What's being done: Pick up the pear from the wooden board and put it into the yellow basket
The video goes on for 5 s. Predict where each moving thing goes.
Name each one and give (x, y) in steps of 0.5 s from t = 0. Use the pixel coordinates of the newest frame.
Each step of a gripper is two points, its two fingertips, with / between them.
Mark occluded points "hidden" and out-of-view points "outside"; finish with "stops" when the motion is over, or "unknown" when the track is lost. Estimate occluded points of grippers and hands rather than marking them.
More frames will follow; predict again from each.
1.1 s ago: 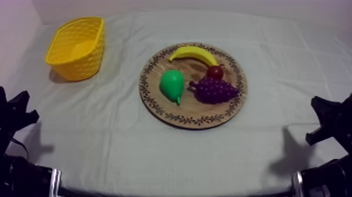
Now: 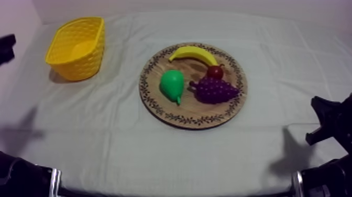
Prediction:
green pear: (172, 85) (172, 85) (172, 85) (172, 85) (172, 85) (172, 85) (172, 86) (171, 86) (170, 87) (145, 52) (116, 20)
robot's left gripper: (14, 43)/(14, 43) outside outside (139, 29)/(141, 29) (135, 41)/(166, 43) (132, 52)/(175, 56) (151, 69)/(188, 78) (151, 81)/(185, 90) (157, 84)/(181, 91) (141, 65)/(169, 70) outside

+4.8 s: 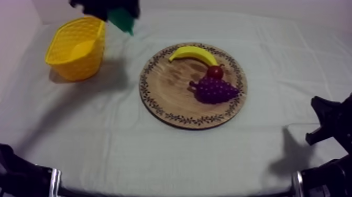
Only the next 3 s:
green pear: (120, 17) (109, 26) (98, 35) (87, 45) (84, 49) (76, 62) (81, 59)
robot's left gripper: (109, 20)/(139, 20) (62, 6)/(88, 3) (50, 29)/(81, 26) (37, 20)/(64, 15) (9, 20)/(14, 18) (7, 64)/(7, 64) (30, 94)/(30, 94)

